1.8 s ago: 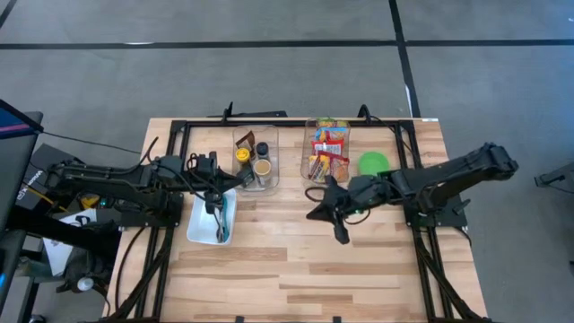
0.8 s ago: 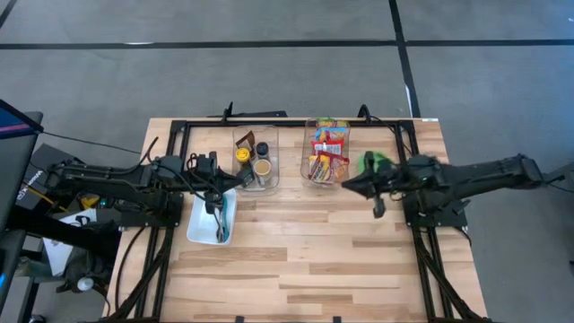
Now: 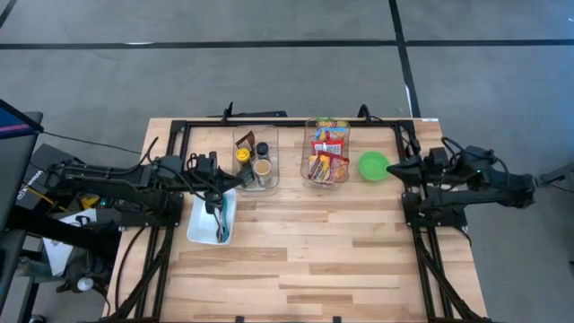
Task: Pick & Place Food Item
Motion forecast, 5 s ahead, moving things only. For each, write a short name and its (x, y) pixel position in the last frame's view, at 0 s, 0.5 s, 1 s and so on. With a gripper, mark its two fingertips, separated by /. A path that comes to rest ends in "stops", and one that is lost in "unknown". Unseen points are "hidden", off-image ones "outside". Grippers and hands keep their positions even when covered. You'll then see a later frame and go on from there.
robot's left gripper: (244, 181)/(244, 181) (244, 181)/(244, 181) (244, 181)/(244, 181) (244, 181)/(244, 181) (244, 181)/(244, 181) (243, 180)/(243, 180) (223, 171)/(223, 171) (204, 164)/(204, 164) (193, 163)/(193, 163) (182, 161)/(182, 161) (186, 163)/(186, 163)
robot's right gripper: (385, 169)/(385, 169) (399, 169)/(399, 169) (398, 170)/(398, 169) (379, 177)/(379, 176) (367, 184)/(367, 184) (363, 188)/(363, 188) stops

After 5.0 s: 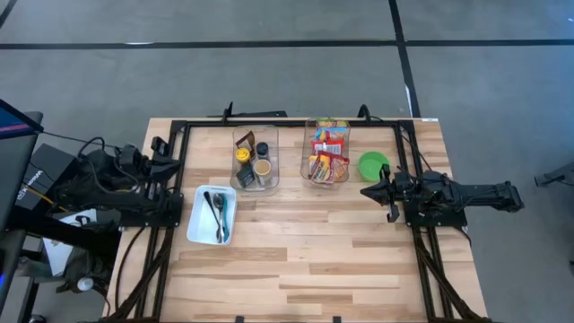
robot's left gripper: (186, 163)/(186, 163) (206, 172)/(206, 172) (217, 180)/(217, 181) (224, 185)/(224, 186) (228, 188)/(228, 188) stops

